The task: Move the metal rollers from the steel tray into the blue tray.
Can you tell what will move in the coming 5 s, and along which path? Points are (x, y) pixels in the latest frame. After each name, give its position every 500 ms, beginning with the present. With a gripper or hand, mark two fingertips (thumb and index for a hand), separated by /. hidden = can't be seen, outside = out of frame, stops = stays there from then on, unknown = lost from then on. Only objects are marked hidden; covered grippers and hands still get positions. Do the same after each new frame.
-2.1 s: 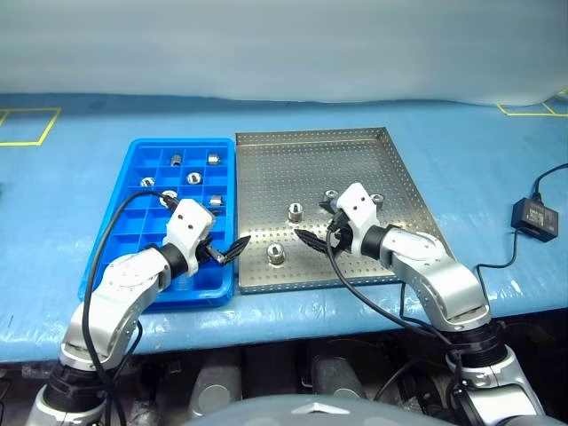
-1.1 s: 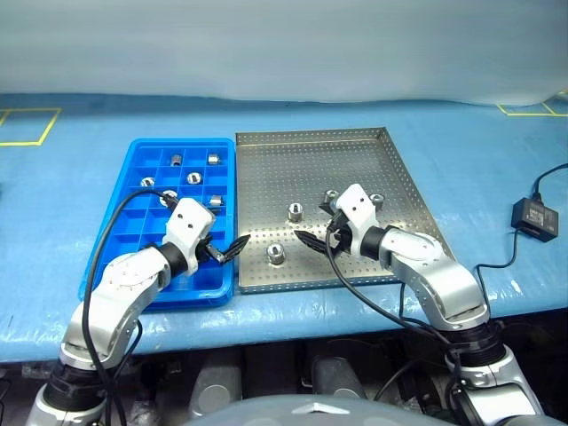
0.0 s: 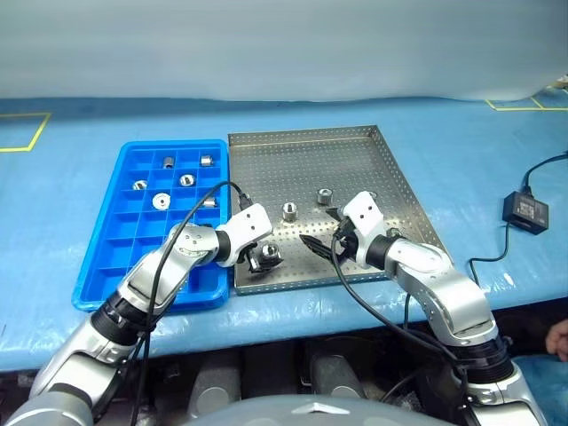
shiny metal roller: (271, 253) (264, 252) (225, 238) (176, 220) (137, 205) hidden (135, 217) stops
shiny metal roller: (289, 211) (283, 211) (289, 212) (295, 213) (301, 214) (299, 213) stops
shiny metal roller: (325, 196) (318, 195) (324, 197) (332, 198) (339, 200) hidden hidden hidden hidden hidden hidden
shiny metal roller: (369, 199) (361, 197) (368, 199) (376, 203) (382, 205) (378, 204) stops
blue compartment tray: (162, 220) (155, 224) (162, 221) (170, 218) (176, 216) (173, 217) (170, 219) stops
left gripper: (265, 238)/(283, 260) (264, 243)/(276, 258) (221, 230)/(236, 240) (169, 214)/(186, 217) (129, 197)/(154, 197) (151, 187)/(192, 194) (197, 201)/(232, 220) (194, 204)/(230, 222) (191, 206)/(228, 223) (185, 201)/(224, 216) (218, 185)/(252, 202)
right gripper: (299, 235)/(326, 210) (301, 233)/(328, 209) (291, 233)/(317, 208) (280, 234)/(304, 207) (273, 235)/(295, 207) (280, 233)/(303, 207) (284, 229)/(308, 203) stops
human hand: (561, 353)/(550, 350) (531, 334)/(516, 343) outside outside outside outside outside outside outside outside outside

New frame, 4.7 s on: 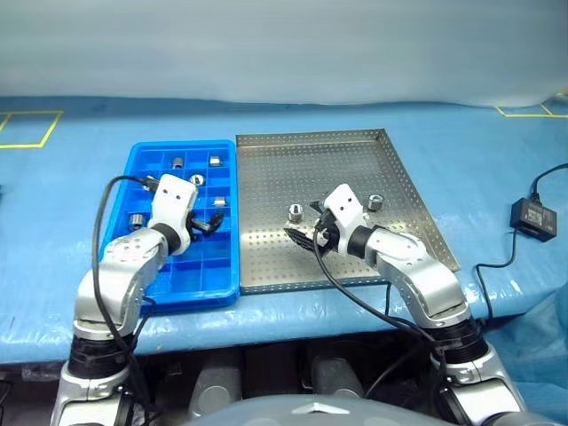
shiny metal roller: (136, 221) (135, 222) (130, 225) (124, 230) (122, 232) hidden hidden (141, 220) (154, 214) (145, 219) (135, 224)
shiny metal roller: (296, 213) (294, 213) (289, 213) (284, 212) (270, 209) (240, 201) (211, 193) (166, 231) (130, 263) (130, 276) (124, 282)
shiny metal roller: hidden (330, 198) (326, 197) (320, 196) (318, 195) (319, 196) (319, 196) (335, 199) (346, 202) hidden hidden
large dark metal roller: hidden hidden hidden (384, 234) (385, 234) (386, 235) (387, 235) (402, 243) (413, 249) (405, 245) (396, 240)
shiny metal roller: (375, 203) (374, 202) (368, 200) (362, 198) (360, 197) (361, 198) (362, 198) (378, 204) (390, 209) (382, 206) (372, 202)
blue compartment tray: (173, 222) (172, 223) (167, 225) (161, 228) (159, 229) (160, 228) (162, 227) (177, 220) (189, 217) (181, 219) (170, 222)
left gripper: (182, 199)/(222, 213) (243, 175)/(272, 195) (262, 182)/(286, 200) (272, 197)/(292, 211) (264, 200)/(282, 211) (233, 193)/(253, 202) (201, 186)/(224, 193) (155, 227)/(177, 230) (119, 260)/(140, 260) (162, 238)/(195, 246) (221, 208)/(254, 226)
right gripper: (284, 229)/(309, 203) (286, 232)/(311, 206) (289, 238)/(313, 212) (291, 246)/(316, 218) (288, 248)/(312, 220) (278, 245)/(301, 216) (268, 243)/(290, 213) (251, 246)/(272, 213) (250, 249)/(269, 216) (268, 230)/(295, 206) (289, 205)/(327, 193)

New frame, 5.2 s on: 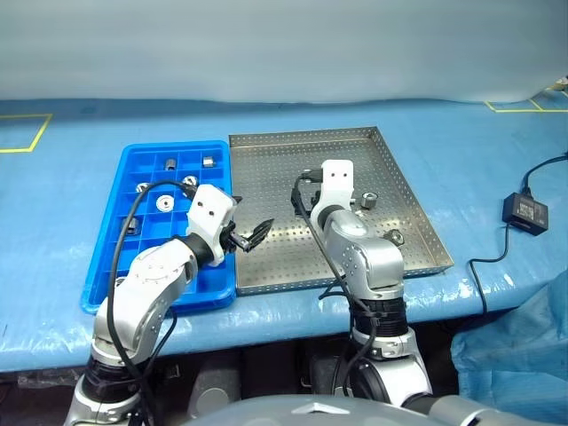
shiny metal roller: (131, 226) (128, 228) (129, 227) (130, 226) (144, 219) (161, 211) (162, 210) (174, 205) (191, 194) (173, 200) (118, 227)
shiny metal roller: (122, 284) (118, 286) (120, 286) hidden hidden hidden hidden (158, 259) (170, 243) hidden (104, 288)
shiny metal roller: hidden (323, 197) (324, 196) (295, 185) (211, 197) (198, 212) (197, 215) (196, 223) hidden hidden (143, 256)
shiny metal roller: hidden hidden hidden hidden (366, 238) (380, 244) (381, 246) (391, 252) (407, 262) hidden hidden
large dark metal roller: (393, 239) (390, 238) (391, 239) (392, 239) (405, 248) (421, 258) (422, 260) (433, 268) (451, 281) (434, 266) hidden
shiny metal roller: (369, 201) (367, 200) (367, 200) (369, 200) (383, 206) (400, 214) (402, 216) (414, 222) (434, 234) (413, 221) hidden
blue compartment tray: (167, 223) (164, 223) (165, 223) (165, 223) (180, 220) (196, 214) (197, 214) (207, 211) (223, 205) (206, 208) (155, 226)
left gripper: (241, 198)/(273, 219) (241, 199)/(273, 219) (238, 200)/(270, 220) (219, 201)/(253, 218) (167, 217)/(208, 233) (150, 236)/(194, 247) (154, 237)/(198, 248) (144, 248)/(189, 256) (152, 238)/(197, 247) (219, 198)/(256, 214) (258, 198)/(288, 221)
right gripper: (296, 197)/(338, 189) (311, 193)/(347, 193) (314, 193)/(338, 194) (285, 184)/(306, 179) (193, 203)/(217, 186) (182, 221)/(203, 202) (183, 224)/(202, 205) (184, 234)/(202, 213) (180, 218)/(203, 191) (271, 194)/(305, 177) (326, 214)/(367, 209)

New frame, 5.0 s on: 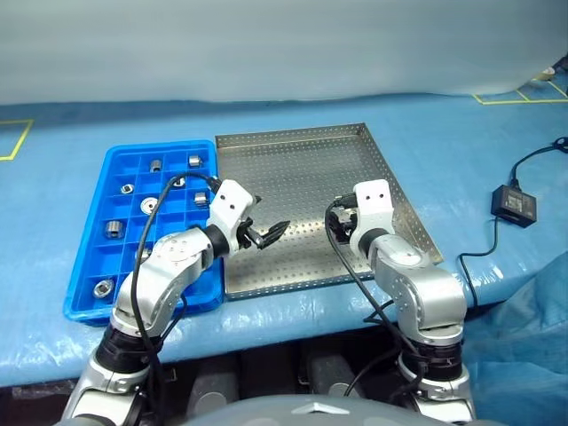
shiny metal roller: (115, 229) (115, 230) (116, 229) (142, 215) (160, 207) (176, 200) (149, 211) (130, 221) (127, 223) (130, 222) (137, 217)
shiny metal roller: (104, 288) (106, 288) (106, 288) (128, 271) hidden hidden (128, 271) (116, 279) (115, 281) hidden hidden
shiny metal roller: (143, 256) (144, 256) (145, 256) hidden hidden (196, 231) (174, 240) (157, 248) (154, 251) hidden hidden
shiny metal roller: hidden (346, 228) (326, 216) (219, 195) (211, 191) (221, 206) hidden (197, 180) (273, 222) (288, 220) (279, 223)
large dark metal roller: hidden (384, 235) (384, 235) (406, 248) (422, 260) (436, 270) hidden hidden hidden (395, 242) (401, 245)
shiny metal roller: hidden (359, 197) hidden (383, 208) (401, 217) (416, 224) (391, 212) hidden hidden (372, 202) (378, 205)
blue compartment tray: (152, 227) (153, 227) (153, 227) (177, 217) (195, 212) (209, 209) (184, 215) (166, 221) (163, 222) (166, 221) (173, 219)
left gripper: (260, 198)/(290, 222) (255, 205)/(284, 227) (240, 207)/(271, 227) (186, 225)/(224, 239) (175, 229)/(216, 241) (183, 222)/(224, 235) (222, 203)/(257, 222) (247, 201)/(279, 224) (247, 205)/(278, 225) (209, 208)/(242, 226) (200, 212)/(236, 229)
right gripper: (329, 216)/(371, 211) (334, 227)/(359, 225) (315, 216)/(338, 210) (209, 201)/(227, 186) (200, 196)/(220, 182) (209, 189)/(235, 170) (292, 197)/(328, 183) (339, 200)/(380, 200) (348, 201)/(387, 204) (270, 219)/(303, 204) (261, 223)/(290, 210)
human hand: outside outside outside outside outside (311, 77)/(304, 84) (202, 170)/(193, 169) (203, 178)/(193, 177) (328, 152)/(325, 149) (485, 228)/(480, 219) (490, 233)/(484, 224)

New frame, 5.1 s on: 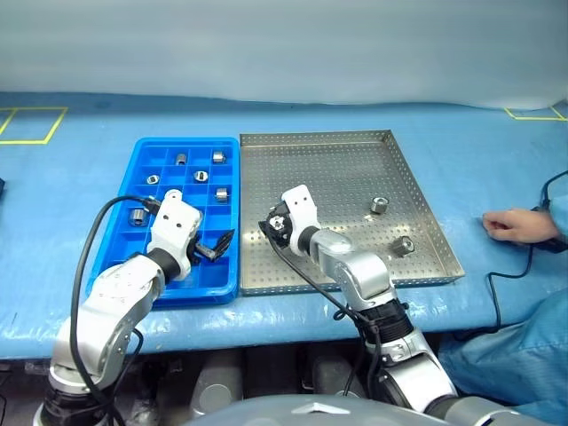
shiny metal roller: (138, 217) hidden hidden (161, 207) (167, 204) (161, 206) (127, 223) stops
shiny metal roller: hidden hidden hidden hidden (149, 257) hidden (113, 284) stops
shiny metal roller: hidden hidden hidden (183, 236) (188, 234) (190, 233) hidden hidden (150, 253) stops
shiny metal roller: (278, 224) (279, 212) (252, 205) (223, 206) (221, 207) (214, 214) (184, 221) stops
large dark metal roller: (402, 246) (403, 247) (410, 252) (422, 259) (428, 263) (431, 266) hidden hidden (387, 235) hidden hidden
shiny metal roller: (379, 206) (380, 206) (390, 210) (404, 216) (411, 221) (414, 221) hidden hidden (349, 199) (317, 205) (319, 205)
blue compartment tray: (174, 218) (175, 218) (183, 216) (195, 212) (200, 211) (195, 213) (162, 222) stops
left gripper: (198, 213)/(234, 230) (184, 217)/(222, 233) (163, 233)/(204, 246) (147, 247)/(191, 257) (153, 242)/(196, 252) (194, 216)/(233, 231) (245, 199)/(276, 220) (250, 203)/(281, 225) (254, 207)/(285, 228) (252, 208)/(282, 229) (246, 207)/(276, 227)
right gripper: (259, 224)/(288, 211) (265, 212)/(288, 203) (236, 206)/(259, 196) (207, 208)/(229, 196) (205, 204)/(228, 191) (229, 193)/(257, 175) (335, 208)/(373, 202) (357, 220)/(389, 220) (377, 231)/(402, 235) (378, 233)/(401, 238) (350, 212)/(374, 215)
human hand: (491, 234)/(485, 225) (491, 235)/(485, 225) (500, 242)/(493, 232) (513, 254)/(507, 243) (520, 260)/(515, 250) (512, 253)/(507, 245) (450, 209)/(445, 203) (404, 205)/(391, 197) (368, 197)/(350, 189) (398, 194)/(384, 195) (501, 248)/(498, 259)

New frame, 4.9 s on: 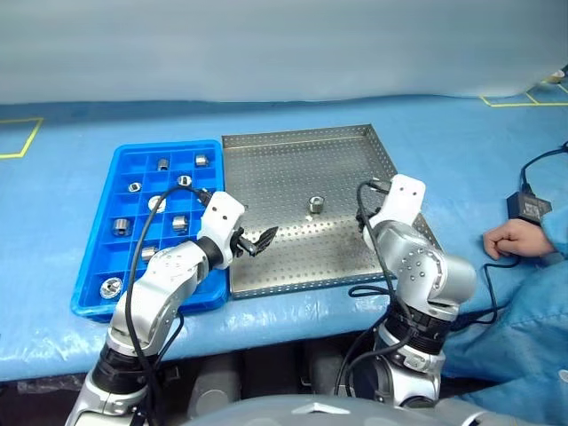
shiny metal roller: (122, 227) (139, 218) (158, 209) (170, 204) (161, 208) (152, 211) (144, 214) (145, 214) (146, 214) (151, 210) (156, 209)
shiny metal roller: (111, 288) (127, 276) (143, 264) (152, 258) (144, 262) (136, 267) (129, 272) (130, 272) (130, 272) hidden hidden
shiny metal roller: (149, 254) (165, 246) (181, 238) hidden hidden hidden (167, 244) (169, 243) (169, 242) (174, 240) (179, 238)
shiny metal roller: (180, 224) hidden hidden hidden hidden hidden hidden hidden hidden (205, 214) (210, 212)
large dark metal roller: hidden hidden (193, 233) (188, 242) hidden hidden hidden hidden hidden (187, 268) (193, 266)
shiny metal roller: (316, 205) (333, 209) (351, 214) (363, 217) hidden hidden hidden hidden hidden (235, 215) (236, 236)
blue compartment tray: (158, 225) (175, 220) (193, 214) (203, 210) (195, 212) (186, 214) (180, 216) (180, 216) (180, 216) (186, 214) (191, 213)
left gripper: (247, 207)/(278, 227) (205, 223)/(240, 239) (153, 243)/(195, 254) (138, 246)/(181, 256) (174, 228)/(213, 242) (209, 209)/(245, 228) (223, 212)/(258, 231) (224, 217)/(258, 235) (223, 217)/(256, 236) (156, 219)/(198, 233) (155, 221)/(197, 233)
right gripper: (359, 216)/(382, 219) (287, 221)/(310, 217) (208, 232)/(230, 221) (194, 237)/(218, 222) (247, 214)/(278, 202) (300, 191)/(339, 182) (321, 200)/(356, 199) (326, 206)/(349, 207) (325, 209)/(346, 209) (219, 221)/(243, 206) (213, 237)/(235, 217)
human hand: (498, 246)/(494, 257) (516, 262)/(513, 274) (535, 280)/(532, 292) (547, 291)/(542, 303) (537, 282)/(533, 294) (528, 272)/(524, 285) (518, 264)/(515, 277) (519, 263)/(515, 277) (521, 264)/(517, 277) (524, 271)/(519, 282) (530, 279)/(525, 290)

